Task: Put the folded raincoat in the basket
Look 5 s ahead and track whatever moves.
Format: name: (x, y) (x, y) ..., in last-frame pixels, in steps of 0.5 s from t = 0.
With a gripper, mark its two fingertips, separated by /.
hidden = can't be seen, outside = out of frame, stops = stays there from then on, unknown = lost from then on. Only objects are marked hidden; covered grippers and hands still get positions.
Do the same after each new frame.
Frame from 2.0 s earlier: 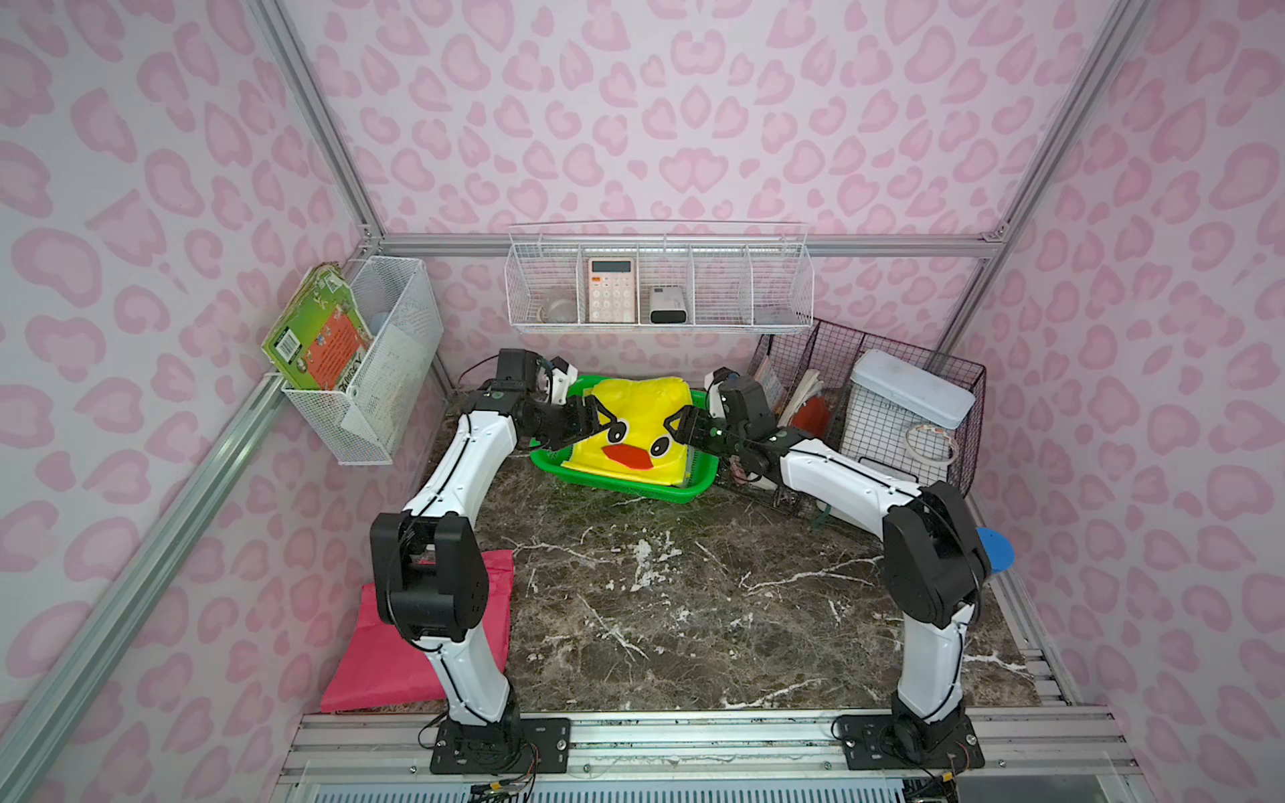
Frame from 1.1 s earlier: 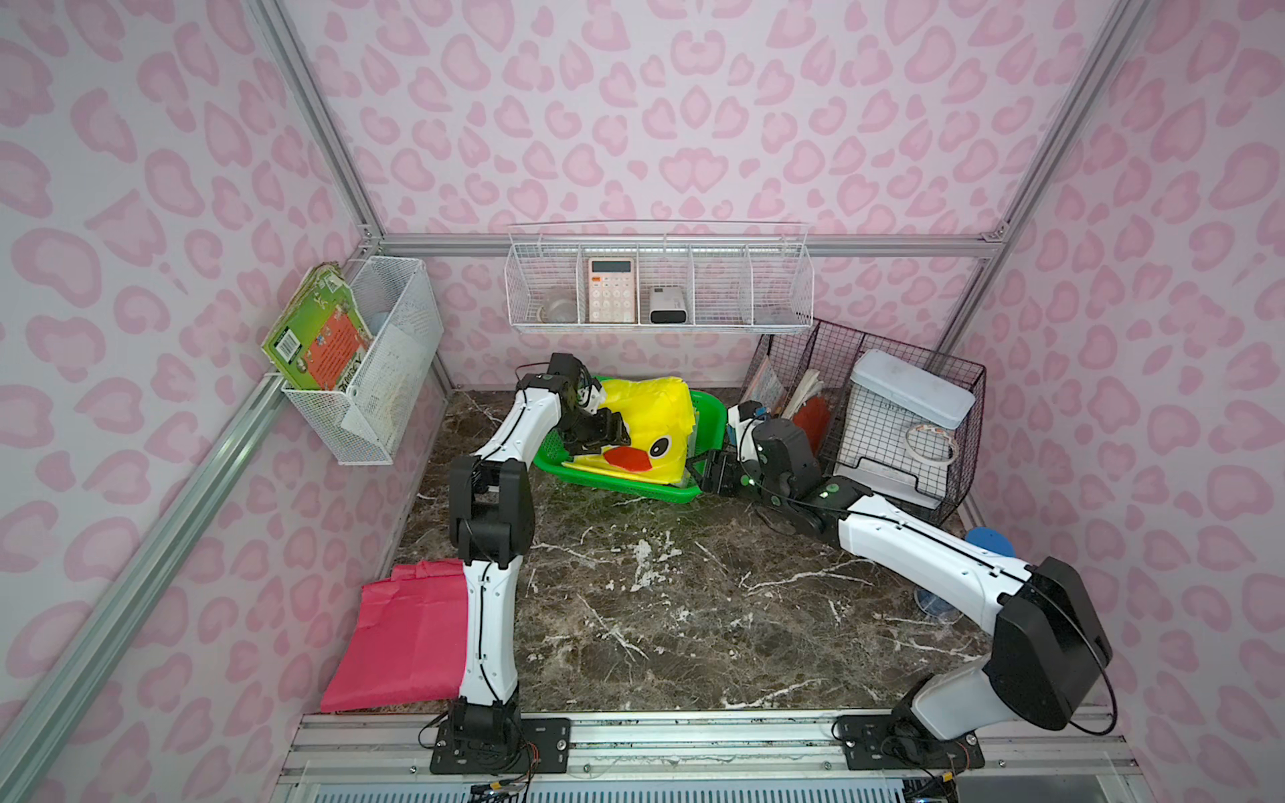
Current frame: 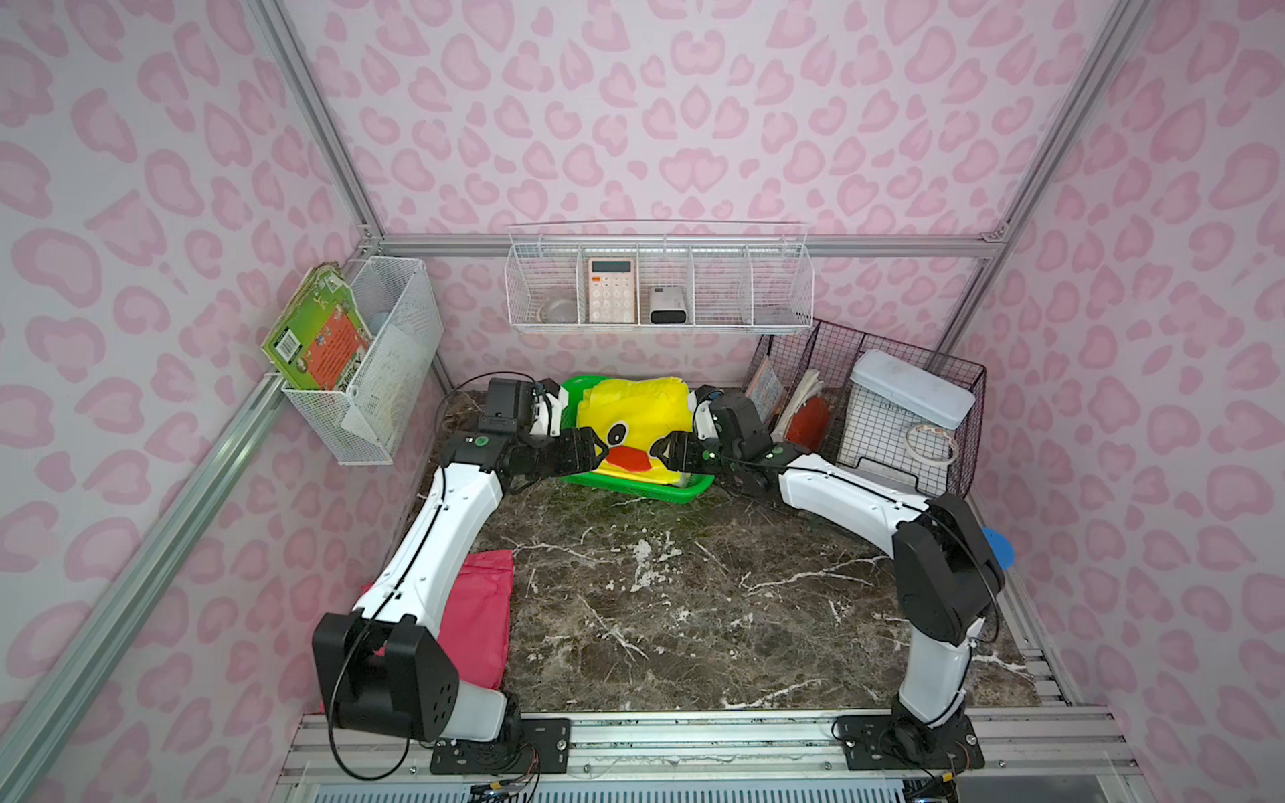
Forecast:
pink folded raincoat: (426, 630) (426, 630) (426, 630) (426, 630) (426, 630) (426, 630) (446, 621) (527, 591) (603, 594) (634, 583) (646, 578)
robot's left gripper: (571, 458)/(607, 450) (534, 490)/(577, 474) (470, 502)/(521, 472) (453, 489)/(502, 457) (459, 492)/(508, 459) (464, 497)/(511, 464) (471, 500)/(517, 468) (493, 506)/(537, 476) (538, 538)/(582, 515) (553, 565)/(596, 543) (558, 586)/(601, 563)
robot's right gripper: (654, 449)/(680, 452) (639, 447)/(664, 449) (579, 518)/(605, 506) (517, 574)/(540, 561) (497, 599)/(520, 589) (498, 598)/(513, 594) (506, 585)/(507, 585) (592, 574)/(593, 574) (687, 577)/(687, 577) (712, 572)/(735, 570) (700, 587)/(723, 588)

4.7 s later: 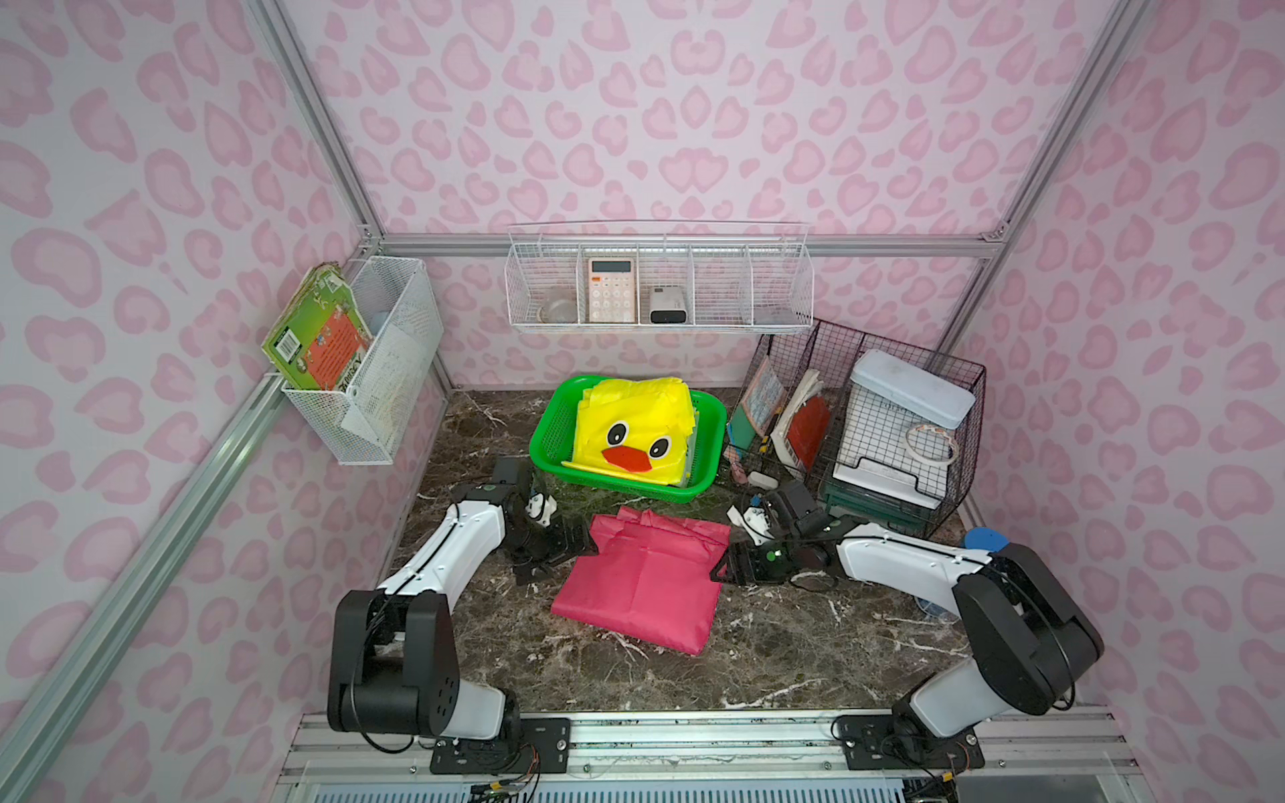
pink folded raincoat: (646, 578) (645, 578) (646, 582) (643, 565) (639, 530) (638, 481) (634, 459) (630, 436) stops
robot's left gripper: (554, 575)/(597, 552) (563, 592)/(604, 567) (591, 576)/(592, 575) (586, 571)/(588, 570) (577, 532)/(579, 531) (569, 473)/(571, 472) (569, 445)/(571, 444) (573, 430)/(574, 429) (554, 431)/(587, 407) (543, 434)/(580, 413) (515, 483)/(563, 471)
robot's right gripper: (711, 577)/(734, 577) (696, 585)/(717, 587) (702, 594)/(702, 594) (695, 600)/(696, 600) (700, 540)/(701, 540) (681, 468)/(682, 468) (674, 434)/(677, 436) (676, 416)/(678, 417) (666, 416)/(687, 422) (685, 427)/(713, 431) (765, 469)/(809, 469)

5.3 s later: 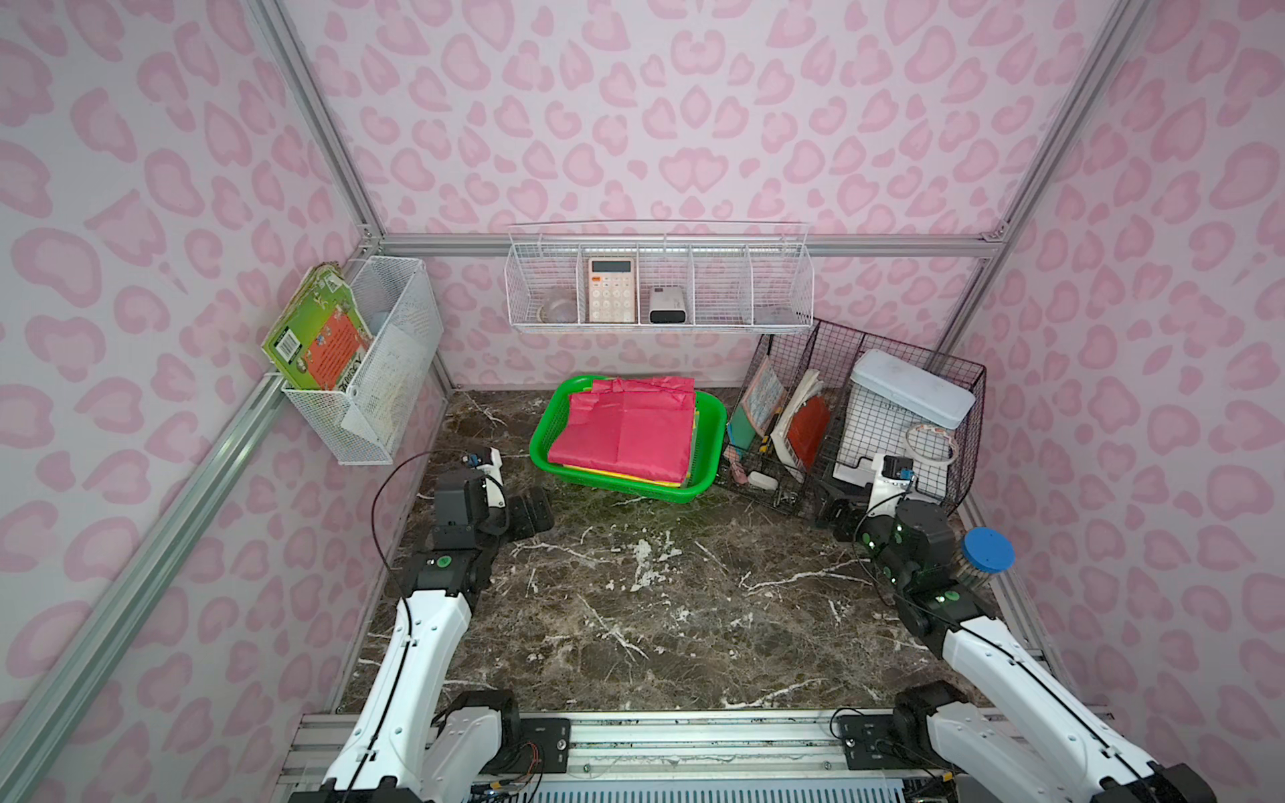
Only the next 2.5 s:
robot's left gripper: (499, 506)/(550, 494) (489, 515)/(540, 503) (491, 504)/(541, 493) (495, 500)/(545, 495) (511, 504)/(558, 505) (520, 492)/(567, 497)
robot's right gripper: (815, 483)/(863, 486) (848, 483)/(897, 493) (866, 476)/(920, 487) stops

